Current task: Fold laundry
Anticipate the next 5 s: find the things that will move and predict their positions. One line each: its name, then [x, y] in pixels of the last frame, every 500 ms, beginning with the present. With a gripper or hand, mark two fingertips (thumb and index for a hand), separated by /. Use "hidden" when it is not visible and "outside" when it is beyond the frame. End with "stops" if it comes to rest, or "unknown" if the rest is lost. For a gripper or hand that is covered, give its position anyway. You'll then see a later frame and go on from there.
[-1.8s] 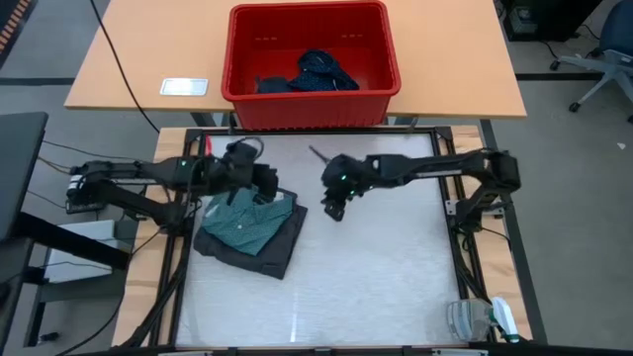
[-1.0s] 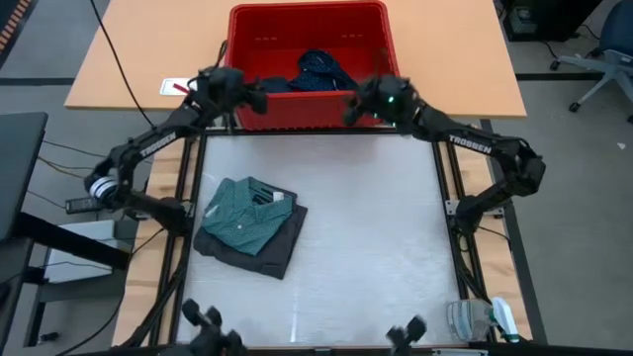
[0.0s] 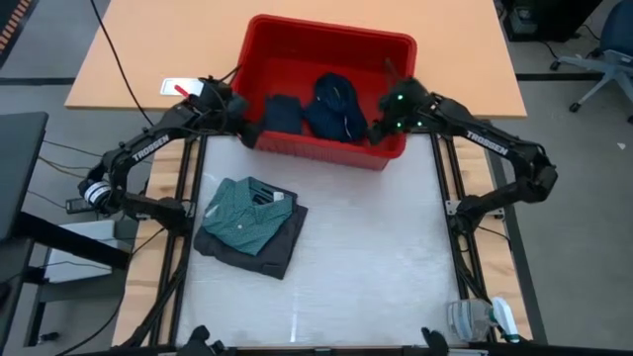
red plastic bin: [323, 92] [327, 97] [332, 103] [332, 104] [332, 104] [331, 104] [331, 103] [331, 103] [333, 100] [332, 85] [327, 62]
navy dotted shirt: [335, 110] [341, 119] [346, 129] [347, 130] [351, 112] [364, 138] [381, 201] [394, 246] [397, 256] stops
small dark gray cloth: [283, 116] [287, 122] [291, 128] [292, 130] [291, 129] [291, 129] [291, 129] [291, 129] [292, 127] [294, 111] [294, 84]
hand on the right: outside outside [371, 340]/[390, 325] [373, 332]/[391, 320] [396, 336]/[415, 326] outside outside outside outside outside outside
robot's left gripper: [257, 130]/[263, 134] [266, 146]/[271, 151] [270, 147]/[276, 152] [269, 144]/[275, 148] [269, 135]/[276, 140] [273, 120]/[279, 126] [289, 102]/[295, 111] [298, 147]/[305, 156] [300, 172]/[307, 179] [304, 151]/[310, 157] [287, 107]/[293, 111]
robot's right gripper: [363, 131]/[369, 127] [345, 106]/[351, 99] [336, 129]/[347, 115] [342, 136]/[350, 127] [344, 115]/[346, 114] [374, 89]/[375, 87] [396, 171]/[396, 169] [391, 240]/[391, 237] [379, 221]/[385, 206] [365, 164]/[374, 154] [364, 133]/[374, 128]

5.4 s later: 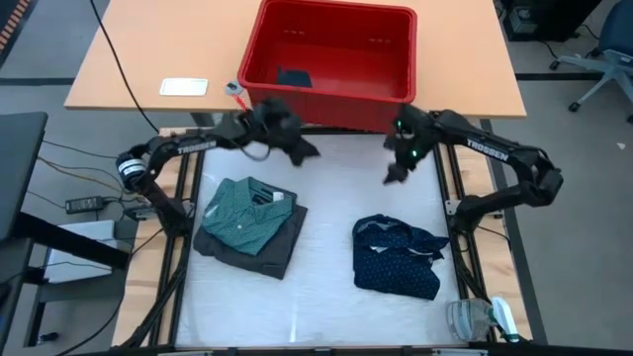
navy dotted shirt: [397, 256] [397, 256] [397, 256] [390, 261] [358, 281] [345, 289] [345, 290] [353, 258] [356, 237] [356, 230] [356, 230]
robot's left gripper: [317, 149]/[320, 154] [341, 218]/[343, 226] [372, 257]/[370, 264] [353, 255]/[353, 262] [315, 241]/[314, 248] [330, 261]/[324, 272] [332, 259]/[331, 262] [350, 202]/[350, 203] [326, 173]/[330, 178] [334, 182]/[336, 189] [340, 206]/[342, 213]
robot's right gripper: [383, 184]/[387, 178] [386, 221]/[387, 212] [408, 248]/[412, 239] [398, 263]/[405, 255] [357, 282]/[362, 273] [374, 287]/[376, 275] [378, 285]/[378, 285] [392, 223]/[393, 222] [388, 210]/[396, 201] [379, 225]/[381, 213] [372, 236]/[373, 225]

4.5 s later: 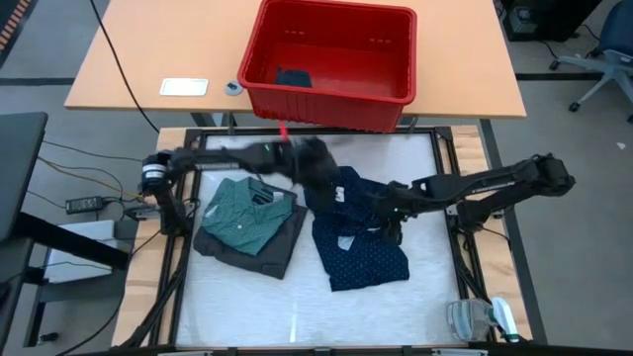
navy dotted shirt: [356, 230] [356, 230] [357, 231] [361, 242] [365, 260] [370, 269] [366, 268] [361, 264] [357, 259] stops
robot's left gripper: [335, 188]/[337, 194] [339, 206]/[341, 212] [327, 178]/[331, 182] [330, 192]/[333, 197] [325, 243]/[325, 251] [329, 227]/[330, 235] [319, 197]/[322, 202] [307, 147]/[311, 150] [313, 140]/[316, 144] [330, 147]/[331, 151] [312, 139]/[313, 143]
robot's right gripper: [377, 226]/[379, 213] [373, 235]/[374, 226] [382, 239]/[382, 238] [404, 293]/[404, 292] outside outside/[416, 354] [380, 222]/[385, 216] [376, 187]/[379, 183] [377, 166]/[380, 163] [367, 193]/[370, 192] [355, 228]/[357, 228]

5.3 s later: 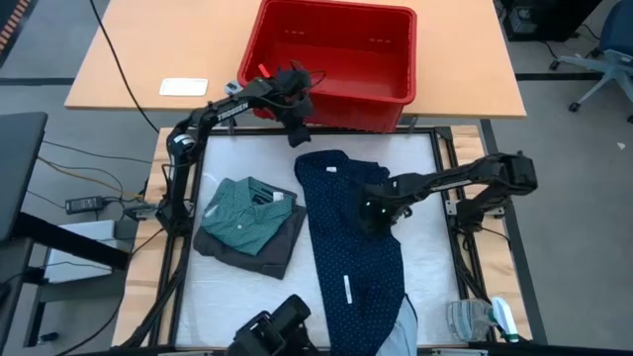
robot's left gripper: [309, 137]/[310, 141] [356, 161]/[355, 166] [360, 173]/[361, 181] [355, 173]/[355, 174] [347, 150]/[347, 150] [332, 140]/[332, 140] [322, 128]/[322, 128] [316, 124]/[316, 124] stops
robot's right gripper: [376, 232]/[377, 231] [386, 212]/[391, 211] [394, 220]/[400, 220] [392, 238]/[394, 238] [376, 261]/[381, 259] [370, 309]/[379, 306] [391, 288]/[398, 285] [407, 260]/[412, 256] [385, 278]/[393, 274] [405, 316]/[413, 313] [399, 270]/[408, 269]

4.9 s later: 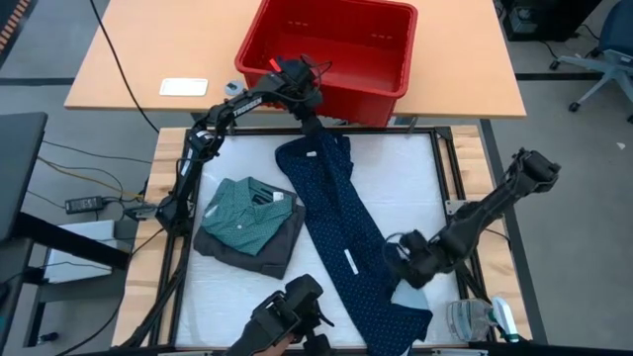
navy dotted shirt: [354, 245] [354, 245] [354, 245] [354, 245] [354, 245] [354, 245] [356, 242] [366, 230] [363, 223] [353, 209] [354, 205]
hand on the left: [292, 338]/[278, 328] [294, 341]/[280, 331] [296, 344]/[282, 334] [297, 345]/[283, 335] [297, 345]/[283, 335] [296, 345]/[282, 335] [292, 344]/[277, 334] [280, 342]/[264, 332] [263, 334]/[249, 324] [249, 319]/[234, 309] [246, 314]/[231, 304]
robot's left gripper: [318, 124]/[318, 124] [318, 125]/[318, 125] [320, 129]/[320, 129] [320, 129]/[320, 129] [321, 129]/[321, 129] [320, 130]/[320, 130] [321, 125]/[321, 125] [313, 119]/[313, 119] [294, 124]/[294, 124] [283, 114]/[283, 114] [280, 111]/[280, 111]
robot's right gripper: [403, 276]/[412, 274] [391, 265]/[400, 266] [396, 266]/[400, 266] [393, 261]/[405, 261] [398, 257]/[404, 257] [388, 265]/[395, 264] [408, 263]/[408, 263] [417, 240]/[420, 239] [410, 239]/[420, 238] [397, 281]/[407, 279] [436, 299]/[445, 294]

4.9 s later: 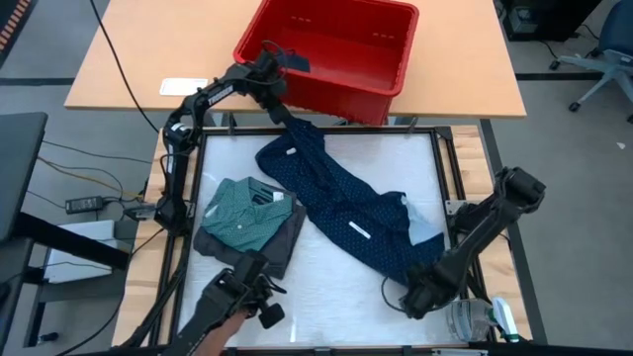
navy dotted shirt: [353, 206] [356, 204] [356, 204] [356, 204] [356, 204] [358, 205] [358, 215] [357, 220] [357, 222] [357, 225] [357, 232]
hand on the left: [246, 313]/[230, 304] [247, 314]/[231, 304] [251, 316]/[235, 306] [254, 320]/[238, 310] [254, 324]/[238, 314] [233, 336]/[217, 326] outside outside outside outside outside
robot's left gripper: [280, 111]/[280, 111] [281, 111]/[281, 111] [284, 113]/[284, 113] [288, 115]/[288, 115] [289, 118]/[289, 118] [277, 120]/[277, 120] [280, 145]/[280, 145] [273, 165]/[273, 165] [273, 162]/[274, 165] [280, 156]/[281, 160] [290, 157]/[291, 161]
robot's right gripper: [427, 309]/[437, 305] [438, 269]/[447, 263] [419, 235]/[428, 233] [403, 228]/[413, 225] [414, 227]/[415, 227] [432, 215]/[432, 215] [440, 254]/[440, 254] [414, 295]/[415, 294] [416, 290]/[425, 286] [410, 289]/[415, 289] [392, 337]/[395, 337]

